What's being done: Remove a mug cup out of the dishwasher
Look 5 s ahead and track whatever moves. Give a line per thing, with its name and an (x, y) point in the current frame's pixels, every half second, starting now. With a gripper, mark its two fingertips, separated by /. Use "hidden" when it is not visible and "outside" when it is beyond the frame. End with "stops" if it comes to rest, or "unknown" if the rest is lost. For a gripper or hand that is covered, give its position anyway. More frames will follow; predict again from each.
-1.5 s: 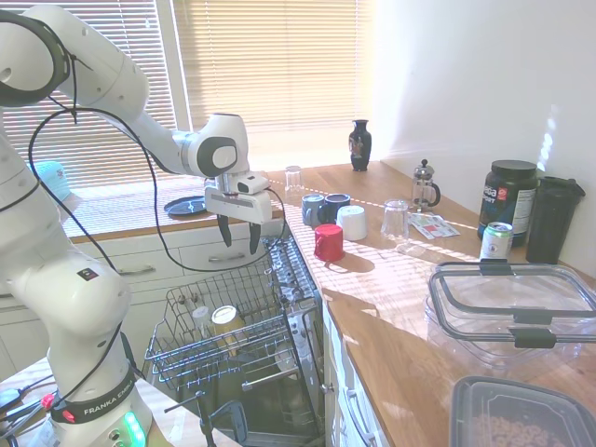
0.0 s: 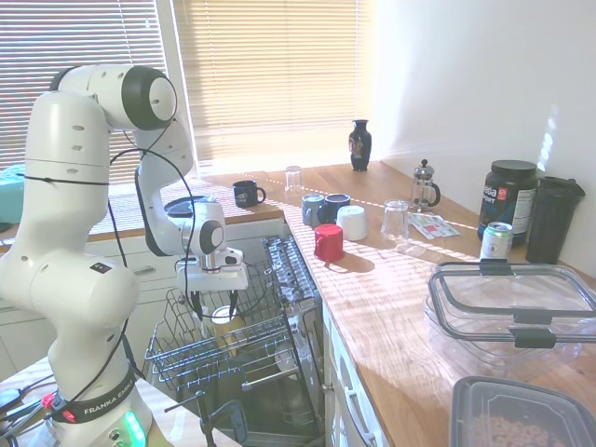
yellow mug: (229, 329) (229, 329) (229, 329) (229, 329) (230, 329) (230, 330) (229, 329) (228, 319) (231, 293) (245, 255) (267, 232)
gripper: (231, 318)/(203, 319) (230, 326)/(203, 329) (239, 329)/(213, 332) (243, 336)/(217, 340) (241, 339)/(217, 342) (233, 341)/(221, 342) (227, 341)/(224, 341) (225, 332)/(223, 332) (232, 300)/(230, 300) (244, 266)/(242, 266) (267, 235)/(265, 235)

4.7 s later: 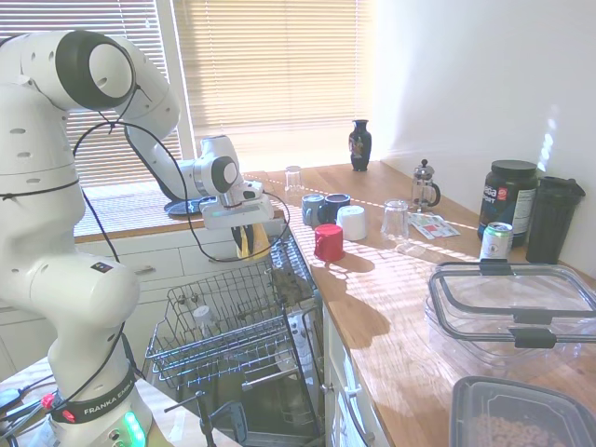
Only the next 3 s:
yellow mug: (250, 239) (277, 227) (301, 219) (314, 222) (317, 223) stops
gripper: (251, 252)/(249, 252) (276, 230)/(274, 230) (299, 229)/(297, 229) (312, 234)/(310, 234) (313, 235)/(311, 235) (322, 232)/(311, 232) (306, 211)/(286, 212)

